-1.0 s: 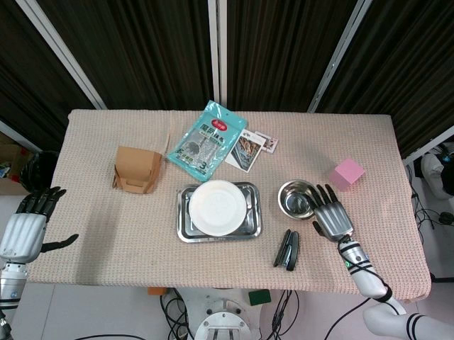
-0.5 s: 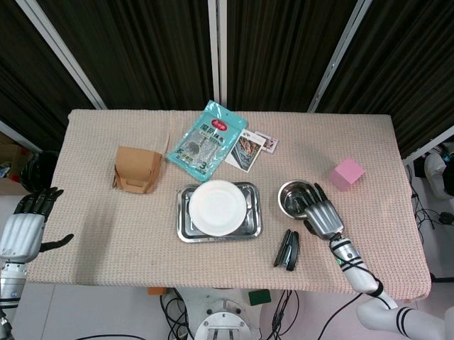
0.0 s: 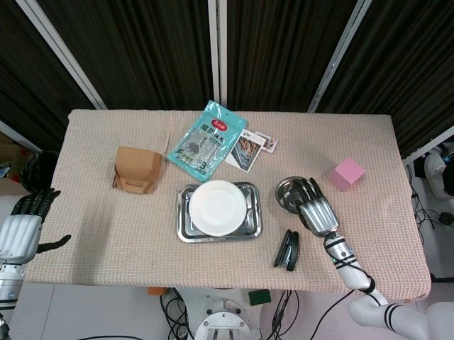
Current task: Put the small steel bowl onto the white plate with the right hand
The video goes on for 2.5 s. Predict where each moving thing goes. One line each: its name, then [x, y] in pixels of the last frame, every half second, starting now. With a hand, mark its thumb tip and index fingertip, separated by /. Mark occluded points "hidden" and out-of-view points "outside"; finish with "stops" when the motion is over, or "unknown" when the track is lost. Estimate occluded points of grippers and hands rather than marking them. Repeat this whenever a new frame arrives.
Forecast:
small steel bowl: [294, 195] [276, 184] [227, 193] [211, 198] [213, 205] [214, 208]
left robot hand: [70, 236]/[60, 191] [69, 237]/[58, 192] [64, 237]/[53, 192] [59, 237]/[50, 193] [60, 238]/[52, 193] [62, 238]/[54, 193]
right robot hand: [299, 212]/[295, 191] [287, 203]/[284, 181] [239, 208]/[230, 187] [223, 212]/[214, 193] [226, 218]/[216, 200] [232, 222]/[215, 200]

